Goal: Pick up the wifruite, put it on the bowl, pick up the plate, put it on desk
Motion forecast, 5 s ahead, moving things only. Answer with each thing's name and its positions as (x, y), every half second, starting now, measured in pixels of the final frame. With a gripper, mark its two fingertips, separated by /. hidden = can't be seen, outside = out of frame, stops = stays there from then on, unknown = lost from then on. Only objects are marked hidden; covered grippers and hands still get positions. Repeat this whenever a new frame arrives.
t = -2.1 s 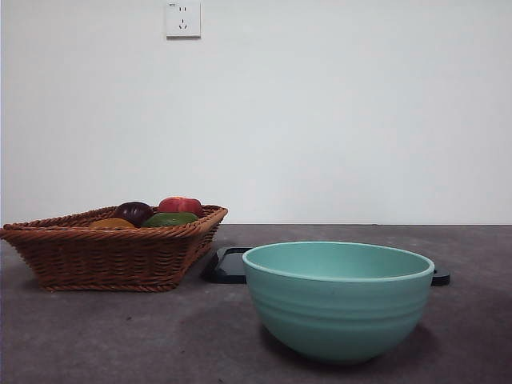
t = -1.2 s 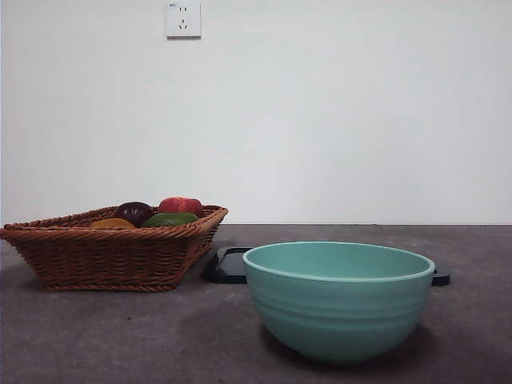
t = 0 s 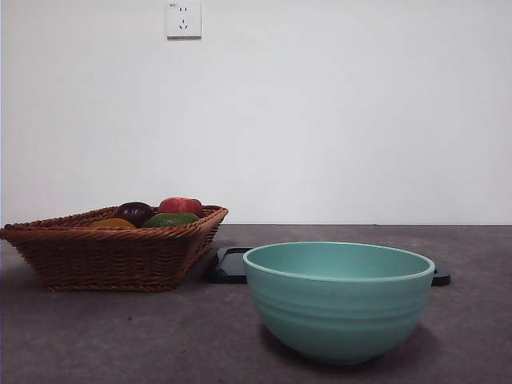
orange fruit: (112, 239) (112, 239) (112, 239) (112, 239) (112, 239) (112, 239) (112, 239) (112, 239) (112, 218) (140, 135) (249, 118)
left gripper: outside outside outside outside outside outside (71, 206)/(152, 196) (79, 243)/(149, 240) (86, 226)/(139, 228) (112, 142)/(178, 147) (213, 129)/(297, 132)

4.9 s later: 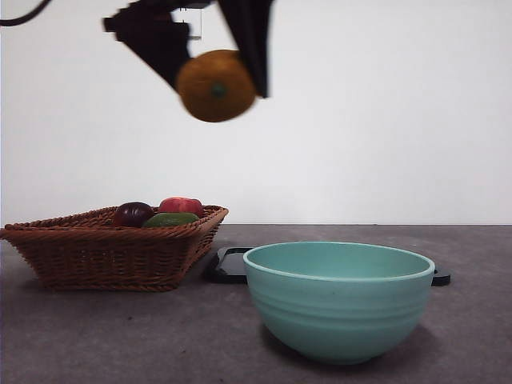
orange fruit: (217, 86) (326, 198) (330, 261) (324, 294) (330, 306) (330, 306) (330, 306) (330, 306) (330, 306) (332, 290) (327, 253)
teal bowl: (338, 300) (338, 300) (338, 300) (337, 300) (337, 300) (337, 300) (337, 300) (337, 300) (337, 300) (342, 287) (334, 252)
left gripper: (183, 97)/(264, 98) (287, 207)/(378, 216) (292, 269)/(380, 283) (287, 303)/(370, 315) (293, 294)/(392, 306) (244, 38)/(360, 0) outside outside outside outside outside
right gripper: outside outside outside outside outside outside outside (382, 194)/(462, 222) (377, 252)/(451, 268) (389, 278)/(405, 279) (377, 237)/(385, 237)

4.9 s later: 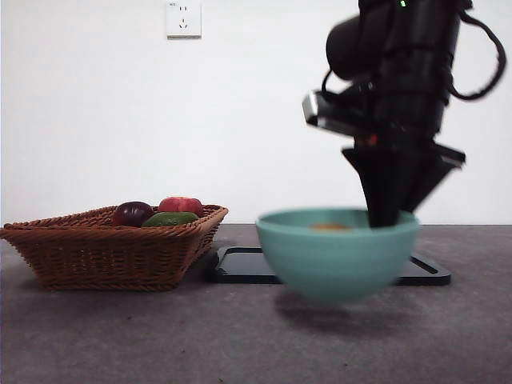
orange fruit: (329, 255) (322, 248) (317, 242) hidden hidden hidden hidden hidden hidden hidden hidden
teal bowl: (338, 254) (326, 247) (317, 242) stops
left gripper: outside outside outside outside outside outside outside (226, 67)/(312, 24) (258, 104)/(338, 74) (285, 171)/(355, 162) (289, 216)/(356, 216)
right gripper: (381, 238)/(390, 238) (366, 234)/(374, 234) (351, 227)/(367, 230) (347, 168)/(404, 181) (381, 11)/(447, 33) outside outside outside outside outside outside

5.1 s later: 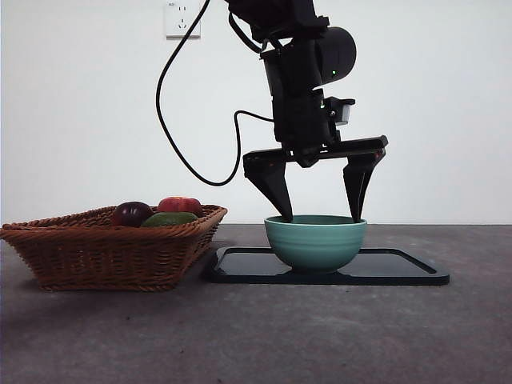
orange fruit: hidden hidden hidden (302, 189) (296, 91) hidden (106, 38) (110, 135) (123, 223) (127, 240) (129, 243)
left gripper: (290, 222)/(356, 223) (290, 237)/(351, 241) (288, 239)/(333, 243) (285, 186)/(328, 191) (274, 89)/(322, 91) outside (77, 30)/(145, 46) (86, 132)/(144, 139) (101, 219)/(152, 224) (96, 239)/(157, 243) (103, 155)/(179, 146)

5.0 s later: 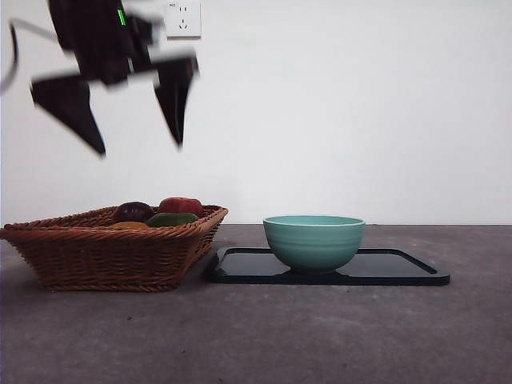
teal bowl: (314, 243) (314, 243) (314, 243) (314, 243) (314, 243) (314, 243) (314, 243) (330, 212) (356, 206) (353, 270) (344, 304)
right gripper: outside outside outside outside (386, 74)/(475, 111) (341, 141)/(421, 165) (335, 218)/(378, 230) (369, 206)/(383, 211) (400, 193)/(410, 194) (407, 260)/(421, 260) (381, 269)/(441, 279)

